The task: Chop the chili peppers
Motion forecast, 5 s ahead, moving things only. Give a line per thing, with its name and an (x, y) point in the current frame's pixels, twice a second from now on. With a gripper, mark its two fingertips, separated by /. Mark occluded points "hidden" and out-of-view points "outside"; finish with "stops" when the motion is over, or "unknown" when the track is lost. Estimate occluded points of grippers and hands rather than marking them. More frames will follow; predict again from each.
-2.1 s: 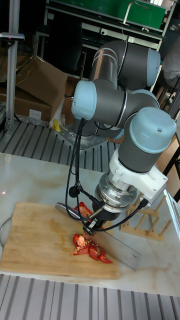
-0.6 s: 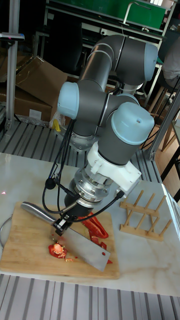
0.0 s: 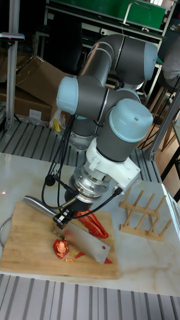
steel cleaver: (73, 233) (79, 238) (84, 243) (90, 248) (94, 257) (95, 260) (93, 261) (89, 260) (84, 259) (81, 256) (81, 251)
red pepper stem end with seeds: (61, 248) (60, 248) (60, 248) (59, 248) (59, 248) (59, 248) (59, 248) (59, 248) (58, 248) stops
small pepper seed cluster: (69, 260) (69, 260) (69, 260) (69, 260) (69, 260) (69, 260) (69, 259) (65, 259) (60, 259) (56, 259) (55, 258)
black robot gripper: (61, 228)/(63, 225) (66, 232)/(68, 230) (72, 236)/(74, 234) (77, 241)/(79, 238) (81, 251)/(84, 248) (82, 255)/(85, 252) (81, 255)/(83, 252) (77, 255)/(79, 253) (72, 255)/(74, 252) (68, 252)/(71, 250) (68, 247)/(70, 244)

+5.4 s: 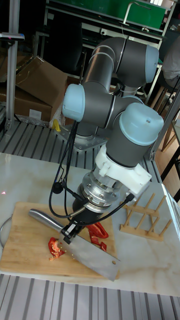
steel cleaver: (80, 247) (90, 251) (100, 255) (96, 260) (96, 258) (99, 253) (102, 245) (100, 235) (97, 227) (95, 227) (93, 231)
black robot gripper: (68, 243)/(70, 240) (78, 246)/(80, 244) (87, 250)/(89, 247) (84, 253)/(86, 251) (84, 252)/(87, 250) (87, 246)/(89, 244) (90, 239)/(92, 236) (88, 227)/(90, 225) (84, 219)/(87, 217) (84, 219)/(86, 216) (81, 222)/(84, 220)

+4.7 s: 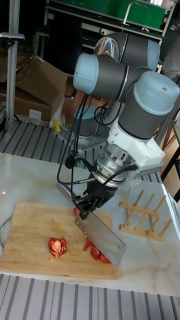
steel cleaver: (95, 227) (91, 234) (88, 240) (85, 247) (81, 250) (79, 252) (81, 247) (84, 242) (86, 239) (88, 238) (90, 236)
red pepper stem end with seeds: (57, 247) (57, 247) (57, 247) (57, 247) (57, 247) (58, 247) (60, 245) (62, 243) (63, 242) stops
black robot gripper: (83, 218)/(85, 216) (80, 225)/(82, 223) (77, 232)/(79, 229) (73, 238)/(76, 236) (69, 241)/(72, 239) (67, 243)/(70, 241) (69, 240)/(72, 238) (71, 237)/(73, 234) (73, 234)/(75, 232) (75, 233)/(77, 230) (78, 231)/(80, 229)

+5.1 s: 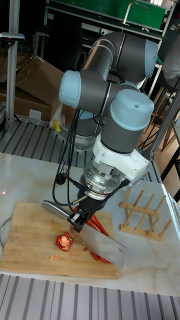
steel cleaver: (90, 236) (89, 237) (87, 238) (87, 239) (86, 235) (83, 232) (78, 231) (77, 233) (76, 236) (75, 238) (76, 238)
black robot gripper: (78, 231)/(80, 229) (76, 232)/(78, 229) (75, 232)/(77, 230) (75, 233)/(77, 231) (73, 229)/(75, 227) (71, 227)/(73, 224) (67, 226)/(69, 223) (66, 228)/(68, 226) (65, 231)/(67, 228) (64, 233)/(67, 231) (65, 233)/(67, 231)

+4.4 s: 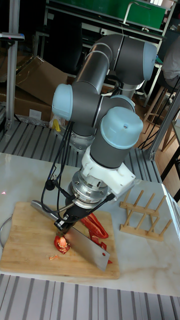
steel cleaver: (75, 238) (76, 238) (76, 239) (76, 241) (75, 242) (74, 243) (73, 244) (72, 246) (70, 247) (68, 248) (67, 248)
red pepper stem end with seeds: (62, 244) (63, 244) (62, 245) (61, 247) (59, 248) (59, 248) (58, 249) (56, 250) (55, 249) (54, 249) (53, 248)
small pepper seed cluster: (54, 257) (54, 257) (54, 257) (54, 257) (54, 257) (54, 257) (53, 258) (51, 258) (49, 259) (47, 259) (46, 259)
black robot gripper: (64, 233)/(66, 231) (65, 233)/(67, 231) (65, 233)/(68, 231) (65, 234)/(67, 232) (64, 235)/(67, 233) (64, 235)/(67, 233) (64, 235)/(67, 234) (64, 236)/(67, 235) (63, 237)/(66, 235) (62, 237)/(65, 236) (62, 237)/(65, 236)

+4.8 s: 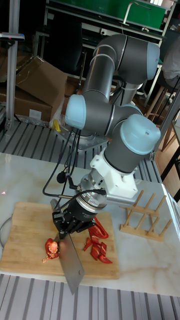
steel cleaver: (67, 249) (67, 248) (67, 247) (67, 247) (65, 247) (65, 247) (72, 245) (76, 243) (78, 242) (80, 241) (82, 241)
red pepper stem end with seeds: (53, 249) (53, 248) (52, 248) (52, 247) (50, 248) (51, 247) (58, 245) (63, 244) (66, 243) (68, 243) (69, 242)
black robot gripper: (62, 238)/(65, 236) (62, 237)/(65, 236) (62, 236)/(64, 235) (62, 235)/(64, 234) (60, 236)/(63, 234) (60, 235)/(63, 234) (67, 234)/(70, 233) (71, 233)/(74, 232) (73, 232)/(76, 231) (75, 231)/(77, 230) (76, 231)/(79, 229)

